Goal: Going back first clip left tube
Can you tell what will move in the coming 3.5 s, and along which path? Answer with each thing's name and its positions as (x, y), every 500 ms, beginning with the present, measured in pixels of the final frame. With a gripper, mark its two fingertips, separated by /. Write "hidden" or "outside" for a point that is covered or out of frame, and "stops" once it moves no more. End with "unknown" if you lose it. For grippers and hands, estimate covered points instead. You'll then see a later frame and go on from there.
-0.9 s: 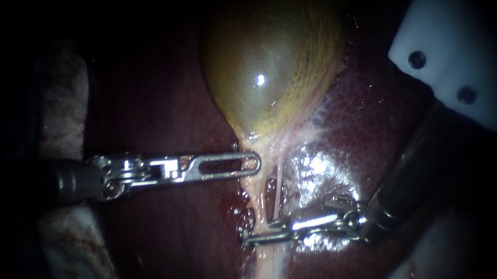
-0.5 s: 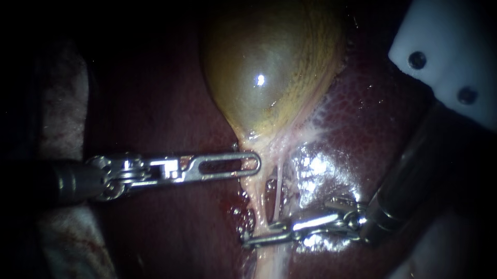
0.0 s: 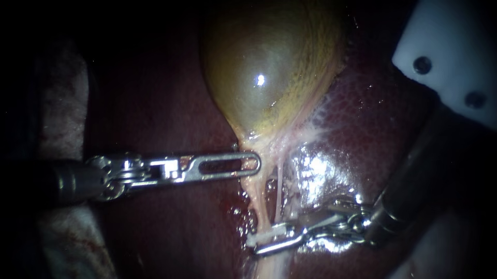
left gripper: (260, 160)/(259, 164) (260, 160)/(259, 164) (260, 160)/(259, 164) (260, 161)/(259, 165) (261, 162)/(259, 166) (261, 161)/(260, 165) (266, 163)/(264, 167) (273, 167)/(270, 170)
right gripper: (252, 235)/(256, 252) (263, 218)/(267, 246) (279, 208)/(284, 241) (297, 198)/(304, 234) (314, 185)/(320, 225) (318, 182)/(323, 224) stops

